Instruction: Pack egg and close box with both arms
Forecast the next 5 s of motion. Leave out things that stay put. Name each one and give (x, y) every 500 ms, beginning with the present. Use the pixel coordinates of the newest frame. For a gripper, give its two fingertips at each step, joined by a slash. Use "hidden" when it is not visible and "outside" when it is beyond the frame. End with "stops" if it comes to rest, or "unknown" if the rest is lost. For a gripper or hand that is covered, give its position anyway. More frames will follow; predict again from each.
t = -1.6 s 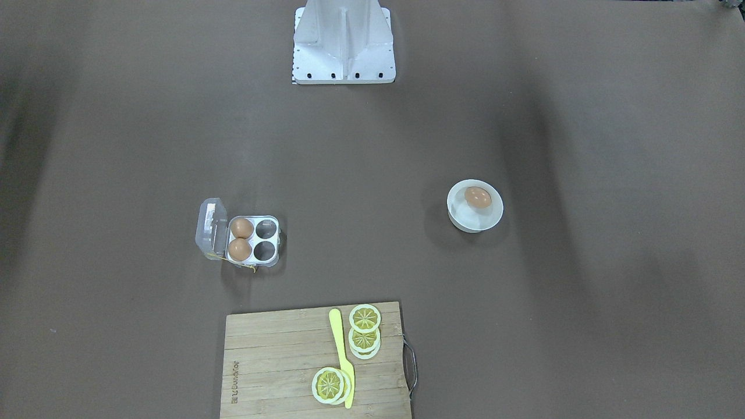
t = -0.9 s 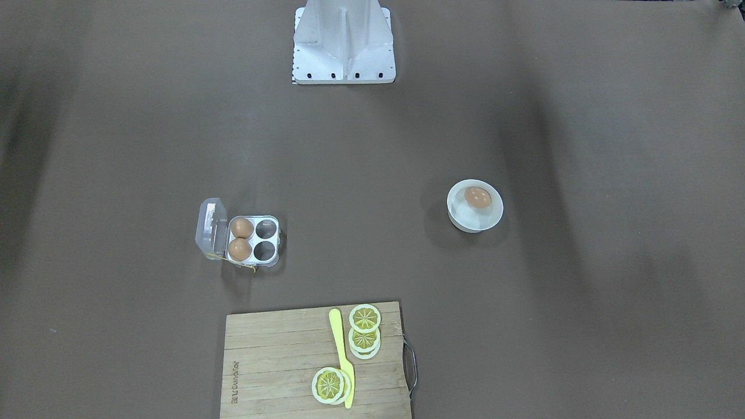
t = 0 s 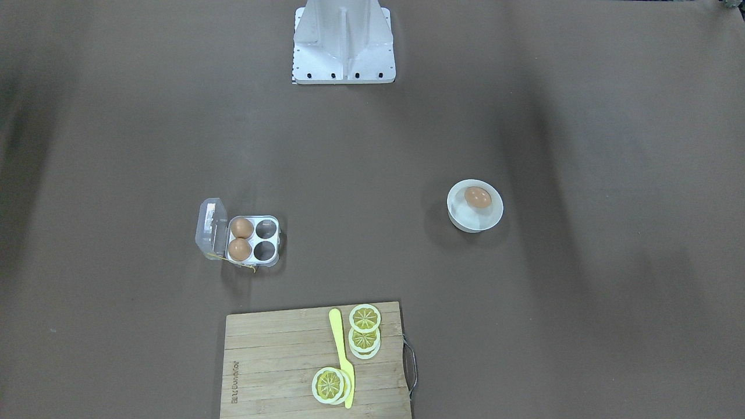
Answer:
robot's left gripper: outside outside outside outside outside/(725, 177) (660, 207)/(618, 200) (576, 212)/(533, 208) (516, 202)/(476, 204) (492, 198)/(457, 201) stops

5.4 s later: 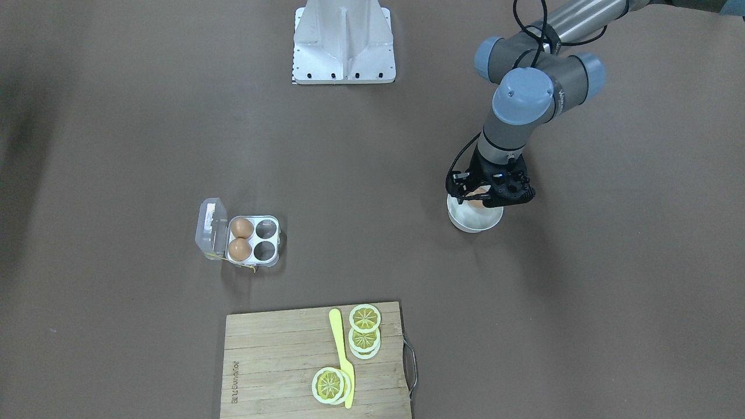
brown egg: (477, 198) (475, 197) (472, 196) (470, 196) (468, 195) (468, 194) (469, 194) (472, 194) (472, 192) (458, 189) (406, 208)
robot's left gripper: (489, 198)/(460, 201) (489, 197)/(460, 201) (487, 196)/(458, 199) (486, 195)/(457, 199) (484, 195)/(456, 199) (484, 196)/(457, 199) (483, 196)/(458, 199) (483, 196)/(458, 199) (489, 194)/(463, 196) (471, 189)/(444, 191) (417, 209)/(391, 210)

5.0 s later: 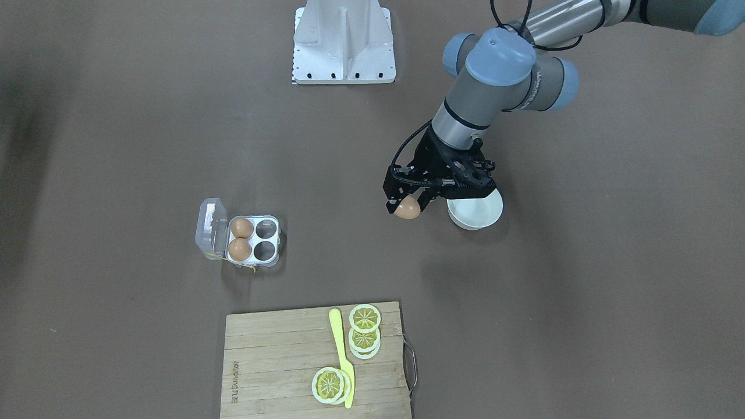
brown egg: (406, 208) (354, 212) (301, 216) (256, 220) (258, 223) (259, 226) (262, 229) (263, 236) (263, 249) stops
robot's left gripper: (417, 209)/(391, 210) (353, 212)/(328, 212) (293, 216)/(266, 215) (265, 222)/(237, 223) (265, 223)/(237, 224) (269, 227)/(241, 227) (270, 229)/(243, 230) (272, 230)/(247, 231) (272, 231)/(250, 232) (275, 233)/(248, 234) (316, 237)/(274, 239)

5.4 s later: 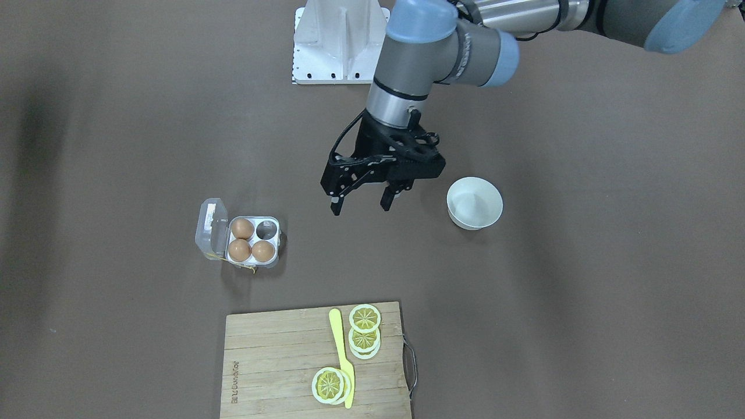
clear plastic egg box with hinged lid: (237, 234) (237, 234) (237, 234) (238, 234) (244, 237) (251, 239) stops
robot's left gripper: (382, 210)/(337, 213) (481, 181)/(435, 184) (532, 182)/(487, 185) (545, 185)/(500, 189) (548, 190)/(504, 194) (564, 193)/(520, 198) (617, 190)/(571, 192) (743, 181)/(691, 180) outside outside outside
robot's right gripper: outside (15, 207)/outside (132, 231)/(117, 232) (182, 231)/(182, 231) (218, 236)/(218, 236) (261, 233)/(261, 233) (229, 227)/(209, 227) (67, 218)/(5, 222) outside outside outside

